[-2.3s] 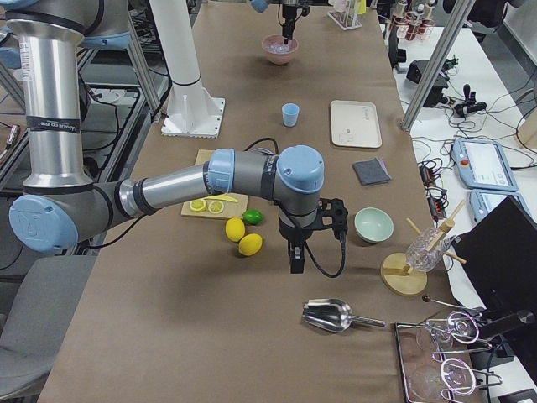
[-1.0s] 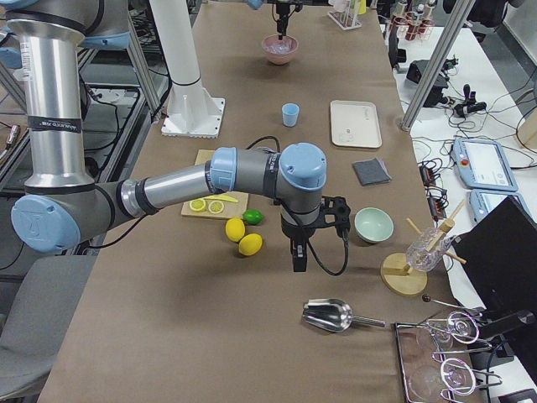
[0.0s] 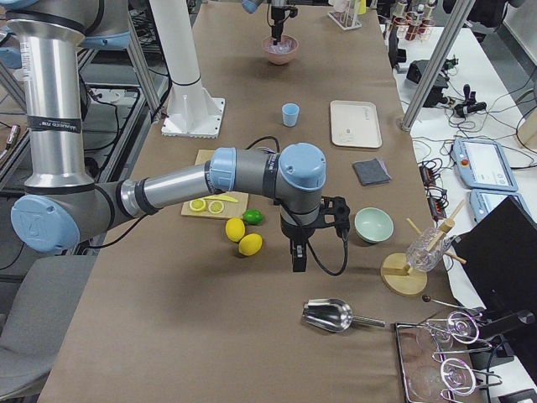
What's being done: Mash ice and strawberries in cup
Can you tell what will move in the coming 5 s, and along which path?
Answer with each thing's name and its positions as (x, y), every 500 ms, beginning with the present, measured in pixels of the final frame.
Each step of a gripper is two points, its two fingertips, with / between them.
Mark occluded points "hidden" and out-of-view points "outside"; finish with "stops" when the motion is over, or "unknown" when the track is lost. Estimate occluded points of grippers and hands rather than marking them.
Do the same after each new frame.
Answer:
clear ice cube: (274, 46) (274, 46) (274, 46) (274, 46) (274, 46) (274, 46) (274, 45) (274, 44) (274, 43) (285, 51) (295, 61)
robot's left gripper: (279, 45)/(275, 48) (276, 46)/(273, 49) (276, 47)/(273, 50) (276, 48)/(274, 50) (276, 48)/(274, 50) (276, 48)/(274, 50) (275, 48)/(274, 49) (275, 48)/(274, 50) (276, 45)/(275, 46) (287, 48)/(286, 48) (296, 62)/(296, 63)

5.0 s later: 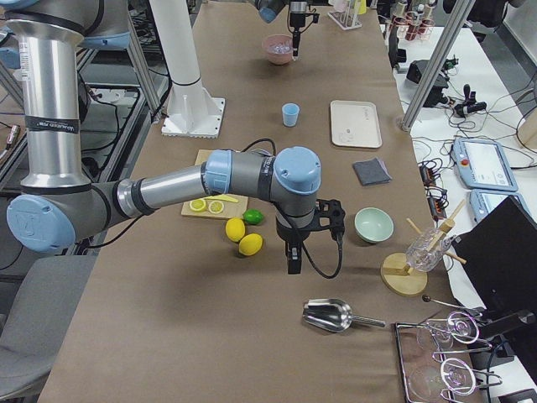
clear ice cube: (295, 59) (291, 78) (289, 94) (291, 102) hidden hidden hidden hidden hidden hidden hidden
robot's left gripper: (296, 60)/(296, 61) (292, 81)/(292, 83) (290, 97)/(290, 99) (292, 102)/(293, 104) (293, 104)/(293, 106) (293, 103)/(294, 107) (293, 95)/(294, 102) (297, 70)/(298, 76) (305, 38)/(304, 43) (308, 14)/(307, 18) outside/(308, 2)

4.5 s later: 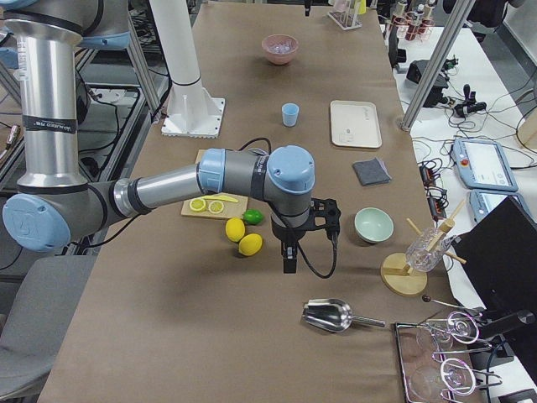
robot's left gripper: (309, 12)/(307, 17) outside/(308, 2) outside outside outside stops
robot's right gripper: (288, 237)/(290, 269) (291, 235)/(292, 267) (292, 234)/(293, 266) (291, 234)/(292, 266) (290, 234)/(292, 266) (290, 234)/(291, 266) (291, 233)/(292, 265) (291, 230)/(292, 262) (291, 230)/(292, 262) (309, 211)/(309, 240) (326, 183)/(325, 207)

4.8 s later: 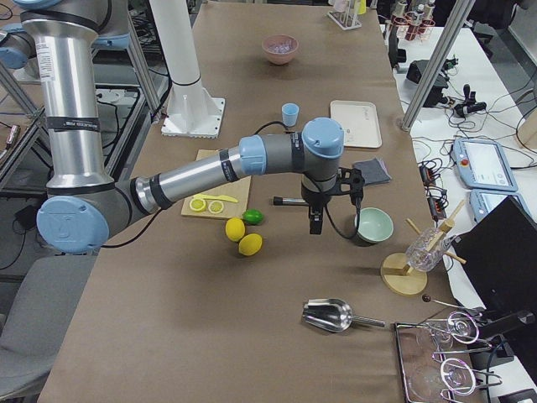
red strawberry: hidden hidden hidden (305, 166) (305, 166) (306, 161) (307, 150) (308, 138) (306, 125) (297, 108) (293, 104)
robot's right gripper: (322, 193)/(322, 219) (327, 170)/(325, 192) (324, 156)/(324, 176) (316, 154)/(319, 171) (309, 156)/(313, 172) (308, 160)/(311, 174) (310, 164)/(311, 170) (315, 151)/(316, 156) (310, 125)/(312, 130) (300, 107)/(301, 112) (299, 101)/(300, 105)

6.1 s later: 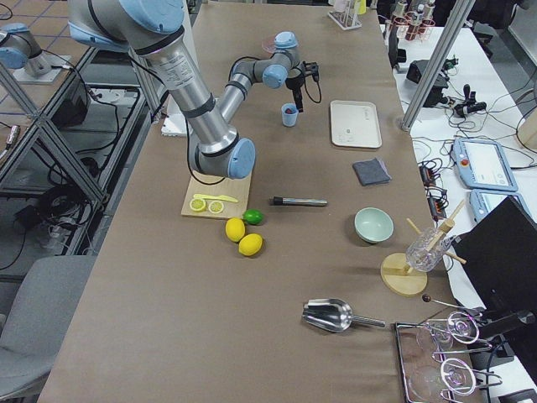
steel muddler with black tip: (300, 201) (300, 201) (300, 201) (300, 201) (300, 201) (300, 201) (300, 202) (302, 200) (311, 184) (321, 167) (319, 140)
robot's right gripper: (299, 99)/(301, 113) (313, 127)/(316, 141) (337, 170)/(341, 186) (338, 192)/(343, 210) (329, 190)/(333, 208) (321, 197)/(325, 212) (317, 202)/(319, 211) (316, 201)/(317, 206) (325, 185)/(327, 191) (340, 157)/(342, 162) (335, 132)/(338, 137)

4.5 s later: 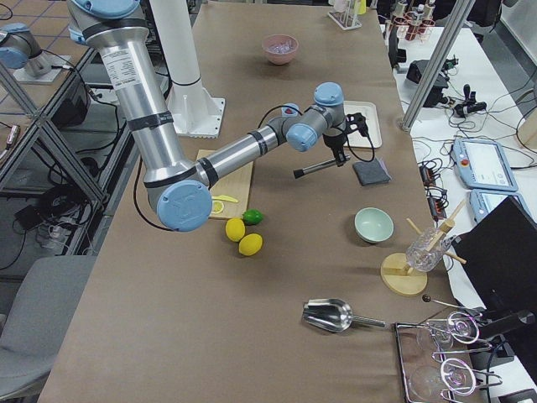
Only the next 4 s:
steel muddler with black tip: (321, 166) (318, 138) (313, 112) (307, 87) (310, 80) (309, 83) (306, 88) (303, 94) (302, 94)
robot's right gripper: (340, 155)/(342, 161) (335, 131)/(338, 136) (321, 103)/(325, 108) (316, 75)/(320, 80) (319, 67)/(323, 72) (320, 70)/(323, 75) (316, 79)/(319, 84) (311, 84)/(314, 88) (310, 86)/(313, 91)

